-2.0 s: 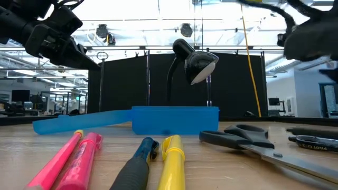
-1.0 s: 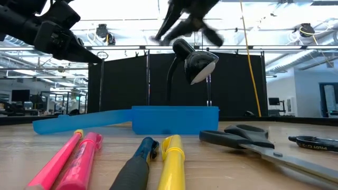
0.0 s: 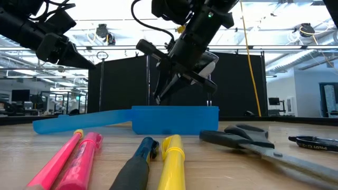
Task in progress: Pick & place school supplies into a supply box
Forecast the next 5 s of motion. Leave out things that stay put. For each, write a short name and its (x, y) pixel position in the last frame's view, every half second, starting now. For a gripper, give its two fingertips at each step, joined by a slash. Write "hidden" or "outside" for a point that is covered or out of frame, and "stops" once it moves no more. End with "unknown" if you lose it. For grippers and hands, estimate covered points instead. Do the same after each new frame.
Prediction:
black pen: (157, 99) (164, 106) hidden hidden hidden hidden hidden hidden hidden hidden hidden
robot's left gripper: (97, 67)/(97, 67) (97, 67)/(97, 67) (97, 66)/(97, 67) (97, 66)/(97, 66) (97, 67)/(97, 67) (97, 67)/(97, 67) (97, 66)/(97, 67) (105, 40)/(105, 40) (105, 43)/(104, 42) (104, 22)/(103, 21) (83, 17)/(83, 17)
robot's right gripper: (154, 97)/(156, 97) (161, 106)/(163, 107) (161, 108)/(162, 109) (162, 114)/(164, 115) (157, 124)/(159, 126) (152, 115)/(164, 122) (159, 38)/(165, 44) (222, 28)/(222, 28) (243, 70)/(243, 70) (239, 42)/(239, 42) (260, 39)/(260, 39)

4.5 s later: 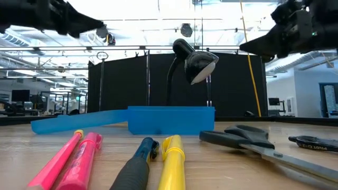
robot's left gripper: (104, 22)/(103, 21) (83, 17)/(83, 17) (80, 30)/(80, 30) (74, 25)/(74, 25) (85, 46)/(84, 45) (106, 45)/(106, 45) (105, 21)/(105, 21) (47, 33)/(48, 32) (35, 98)/(35, 98) (36, 107)/(67, 106) (34, 128)/(80, 128)
robot's right gripper: (239, 42)/(239, 42) (260, 39)/(260, 39) (263, 37)/(263, 37) (258, 31)/(258, 31) (257, 38)/(257, 38) (257, 38)/(257, 38) (257, 41)/(257, 41) (258, 45)/(258, 45) stops

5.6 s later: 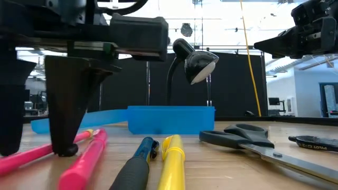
pink pencil with yellow eraser: (41, 151) (40, 150) (39, 149) (43, 135) (47, 121) (82, 106) (125, 90) (159, 77) hidden hidden hidden
pink highlighter: (86, 161) (63, 163) (71, 163) (67, 158) (64, 153) stops
robot's left gripper: (8, 160)/(59, 162) outside/(36, 183) outside (28, 181)/(31, 181) (9, 133)/(12, 132) (109, 33)/(111, 32) (165, 53)/(166, 52) (153, 83)/(154, 83) (148, 100)/(149, 100) (141, 113)/(142, 114) (137, 117)/(144, 119)

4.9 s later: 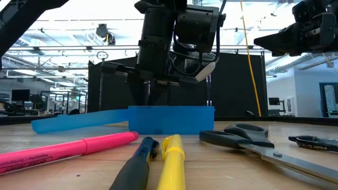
pink highlighter: (64, 151) (64, 151) (64, 151) (64, 151) (64, 151) (64, 151) (64, 151) (68, 150) (74, 152) (151, 65) (179, 76)
robot's left gripper: (139, 117)/(144, 118) (136, 105)/(144, 107) (146, 9)/(154, 4) outside (35, 99)/(49, 94) (49, 109)/(64, 105) (4, 140)/(25, 152) outside outside (162, 46)/(165, 44) (182, 84)/(184, 83)

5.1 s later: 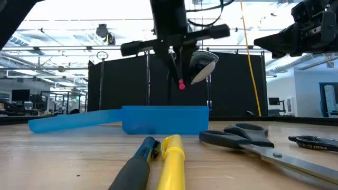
robot's left gripper: (181, 85)/(183, 85) (162, 97)/(164, 97) (157, 121)/(159, 121) (156, 127)/(165, 127) (161, 102)/(176, 100) outside outside outside outside outside (25, 3)/(24, 3)
robot's right gripper: (256, 41)/(256, 41) (256, 42)/(256, 42) (256, 39)/(256, 39) (256, 39)/(256, 39) (256, 39)/(256, 39) (256, 41)/(256, 41) (256, 35)/(256, 35) (262, 33)/(262, 33) (264, 37)/(264, 37) (263, 37)/(263, 37) (262, 23)/(262, 23)

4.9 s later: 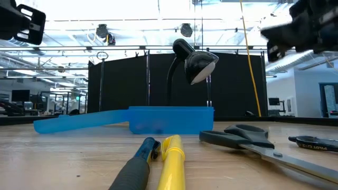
black Pilot G-2 pen: (317, 144) (317, 144) (317, 144) (317, 144) (317, 144) (317, 144) (317, 144) (317, 144) (317, 144) (313, 144) (304, 93)
robot's left gripper: (16, 13)/(16, 13) outside outside (41, 29)/(41, 29) (72, 53)/(71, 53) (74, 54)/(73, 53) (71, 56)/(70, 55) (71, 56)/(70, 55) (71, 56)/(70, 56) (70, 56)/(68, 55) (68, 56)/(67, 55)
robot's right gripper: (262, 32)/(262, 32) (261, 13)/(261, 13) (252, 8)/(252, 8) (235, 4)/(235, 4) outside outside outside outside outside outside outside

